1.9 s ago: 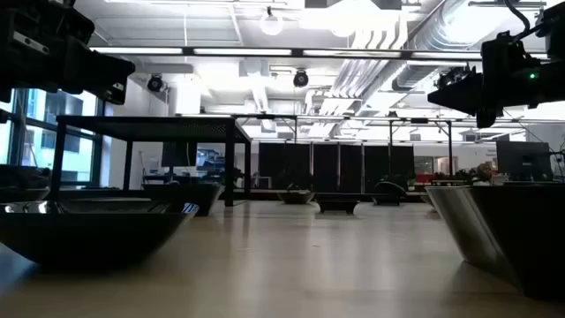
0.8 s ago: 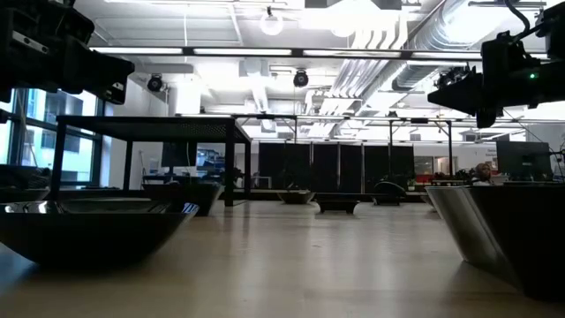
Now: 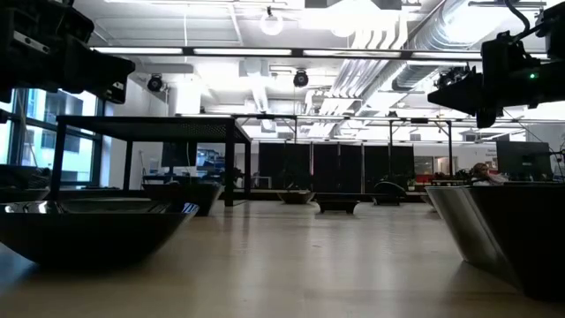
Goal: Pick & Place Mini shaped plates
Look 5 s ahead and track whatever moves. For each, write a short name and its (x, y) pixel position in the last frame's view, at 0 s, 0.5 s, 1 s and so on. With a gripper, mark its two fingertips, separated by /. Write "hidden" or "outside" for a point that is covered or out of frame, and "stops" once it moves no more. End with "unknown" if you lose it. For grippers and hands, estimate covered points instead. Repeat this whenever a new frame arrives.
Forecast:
deep black angular dish: (183, 200) (183, 200) (183, 200) (183, 200) (183, 200) (183, 200) (183, 200) (182, 195) (208, 133) (228, 70) (217, 51)
robot's left gripper: (131, 66)/(131, 66) (143, 30)/(143, 30) (156, 30)/(155, 30) (172, 66)/(172, 66) (166, 116)/(167, 113) (158, 159)/(171, 146) (147, 192)/(166, 183) (153, 198)/(157, 196) (166, 174)/(167, 174) (234, 63)/(234, 63) (199, 60)/(199, 60)

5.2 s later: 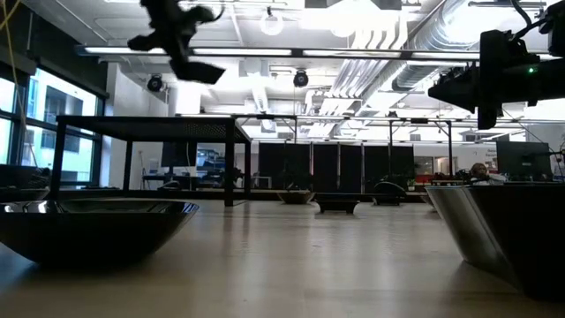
deep black angular dish: (198, 72) (176, 87) (182, 100) (185, 113) (185, 120) hidden hidden hidden hidden hidden hidden
robot's left gripper: (183, 75)/(183, 75) (162, 87)/(162, 87) (174, 103)/(175, 103) (170, 113)/(170, 113) (163, 120)/(165, 120) (161, 102)/(169, 101) (233, 53)/(233, 52) (225, 63)/(225, 62) (223, 71)/(223, 70) (219, 72)/(219, 71) (209, 95)/(209, 94)
robot's right gripper: (429, 92)/(429, 93) (429, 92)/(430, 93) (429, 92)/(430, 93) (429, 92)/(430, 93) (429, 92)/(430, 93) (430, 81)/(430, 82) (413, 69)/(413, 69) (390, 80)/(390, 80) (387, 92)/(387, 92) (395, 103)/(395, 103) (385, 114)/(385, 114)

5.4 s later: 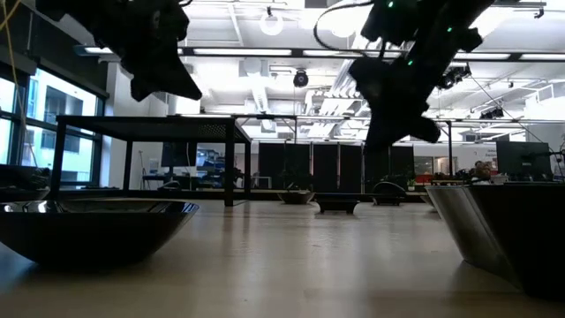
black footed square plate: (337, 203) (337, 203) (334, 194) (313, 136) (266, 66) (259, 59) (243, 60) (204, 78) (165, 96) (139, 109) (132, 113)
robot's left gripper: (200, 99)/(200, 98) (199, 101)/(200, 100) (199, 101)/(200, 100) (212, 77)/(215, 72) (241, 58)/(246, 50) (245, 57)/(245, 57) (225, 51)/(225, 51) (130, 66)/(130, 66) (123, 86)/(123, 86) (124, 104)/(124, 104) (114, 112)/(116, 110)
robot's right gripper: (364, 158)/(364, 158) (352, 200)/(359, 204) (349, 204)/(350, 204) (319, 117)/(320, 117) (279, 56)/(279, 57) (276, 51)/(276, 51) (271, 41)/(275, 46) (270, 42)/(274, 47) (264, 33)/(267, 37) stops

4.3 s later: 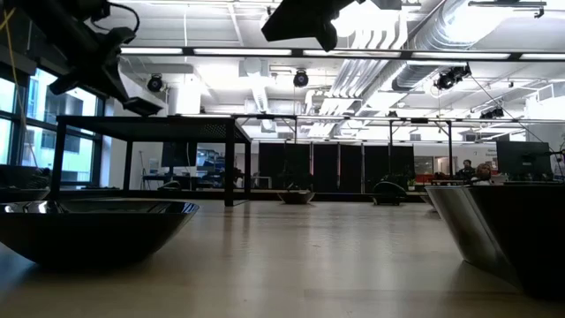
black footed square plate: (142, 107) (135, 111) (127, 116) stops
small glossy rounded plate: (445, 203) (445, 203) (445, 203) (445, 203) (445, 203) (445, 203) (444, 203) (440, 203) (394, 195) (319, 180) (244, 166)
robot's left gripper: (127, 100)/(127, 100) (117, 110)/(117, 110) (116, 99)/(121, 96) (126, 38)/(126, 38) (135, 27)/(135, 27) (160, 33)/(160, 33) (197, 38)/(197, 38) (196, 30)/(196, 30) (196, 30)/(196, 30) (196, 30)/(196, 30) (194, 37)/(194, 37)
robot's right gripper: (264, 32)/(267, 36) (264, 32)/(267, 36) (264, 31)/(267, 36) (326, 63)/(327, 63) (435, 129)/(435, 129) (457, 166)/(463, 168) (459, 191)/(465, 193) (463, 205)/(464, 206) (432, 164)/(432, 165) (349, 108)/(349, 108) (277, 155)/(277, 155)

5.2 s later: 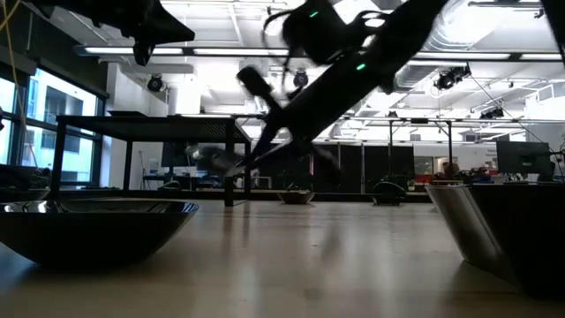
small glossy rounded plate: (215, 160) (189, 193) (183, 201) (183, 201) (183, 201) (179, 201) (192, 101) (199, 85) (202, 97) (200, 113) (200, 115)
robot's left gripper: (195, 38)/(195, 38) (190, 49)/(190, 49) (175, 57)/(175, 57) (160, 143)/(161, 142) (148, 194)/(164, 188) (152, 199)/(154, 198) (176, 110)/(176, 110) (182, 60)/(182, 60) (190, 97)/(190, 97) (188, 108)/(188, 108) (187, 114)/(188, 113)
robot's right gripper: (242, 169)/(242, 169) (213, 179)/(219, 186) (246, 116)/(251, 122) (326, 109)/(326, 110) (349, 85)/(349, 86) (349, 86)/(349, 87) (349, 87)/(349, 87) (348, 85)/(348, 85) (345, 79)/(345, 80) stops

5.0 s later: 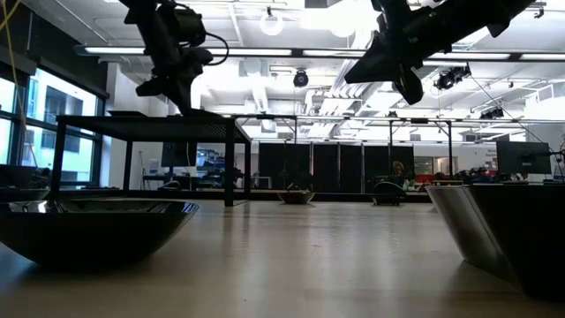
robot's left gripper: (187, 114)/(188, 113) (182, 96)/(188, 93) (212, 39)/(212, 39) (224, 45)/(224, 45) (221, 58)/(221, 58) (220, 59)/(220, 59) (220, 59)/(220, 59) (214, 63)/(214, 63) (214, 63)/(214, 63) (214, 63)/(214, 63) (209, 46)/(209, 46)
robot's right gripper: (345, 80)/(345, 80) (341, 71)/(341, 72) (363, 60)/(363, 60) (422, 72)/(422, 72) outside outside (538, 125)/(509, 152) outside outside outside outside

